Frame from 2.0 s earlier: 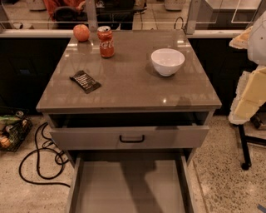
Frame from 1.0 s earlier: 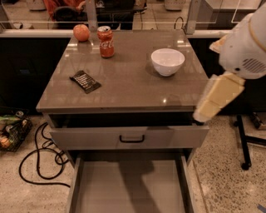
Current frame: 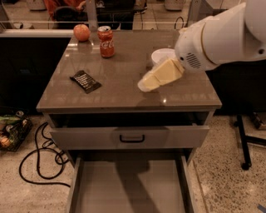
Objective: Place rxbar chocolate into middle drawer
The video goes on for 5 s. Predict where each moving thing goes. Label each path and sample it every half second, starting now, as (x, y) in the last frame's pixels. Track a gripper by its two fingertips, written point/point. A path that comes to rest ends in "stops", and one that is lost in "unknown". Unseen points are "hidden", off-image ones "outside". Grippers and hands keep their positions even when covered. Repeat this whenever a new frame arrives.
robot gripper with cream fingers: (140, 87)/(180, 31) (127, 75)/(169, 24) (123, 72)/(165, 21) (115, 76)/(157, 32) (106, 79)/(146, 40) (95, 80)/(134, 44) (84, 79)/(123, 46) (75, 85)/(115, 53) (70, 89)/(109, 59) (69, 92)/(108, 63) (70, 95)/(109, 68)

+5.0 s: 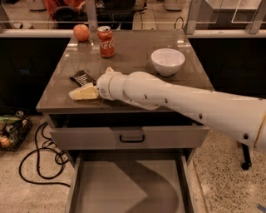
black rxbar chocolate bar: (86, 82) (86, 82) (85, 82) (84, 82) (84, 82) (84, 82) (84, 82) (93, 72) (103, 69) (115, 70) (130, 82)
robot gripper with cream fingers: (70, 95)/(109, 68) (70, 96)/(106, 70) (74, 90)/(96, 73) (77, 85)/(89, 76) (77, 85)/(89, 76) (77, 85)/(89, 76) (77, 84)/(89, 76) (88, 76)/(99, 66) (100, 74)/(110, 63) (114, 75)/(121, 62) (128, 87)/(136, 72)

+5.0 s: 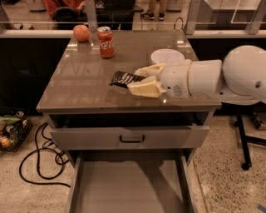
black rxbar chocolate bar: (130, 82) (151, 112) (162, 128) (170, 141) (175, 159) (175, 174) (170, 183) (166, 185) (159, 191) (150, 199) (140, 201)
robot gripper with cream fingers: (128, 87)/(136, 72) (150, 119)/(157, 103) (160, 136)/(167, 119) (167, 149)/(172, 132) (172, 167)/(176, 151) (173, 182)/(176, 164) (168, 191)/(170, 173) (165, 193)/(167, 176) (157, 198)/(159, 182) (149, 206)/(150, 190) (140, 208)/(141, 193)

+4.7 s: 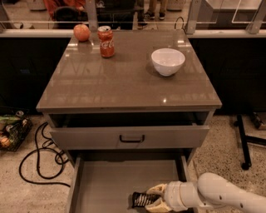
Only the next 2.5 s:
black rxbar chocolate bar: (147, 201) (137, 202) (131, 203) (128, 203) (128, 201) (129, 205)
robot gripper with cream fingers: (146, 208)/(147, 192) (137, 209)/(138, 193) (131, 209)/(132, 194) (128, 209)/(129, 194) (128, 208)/(129, 193) (134, 211)/(133, 185)

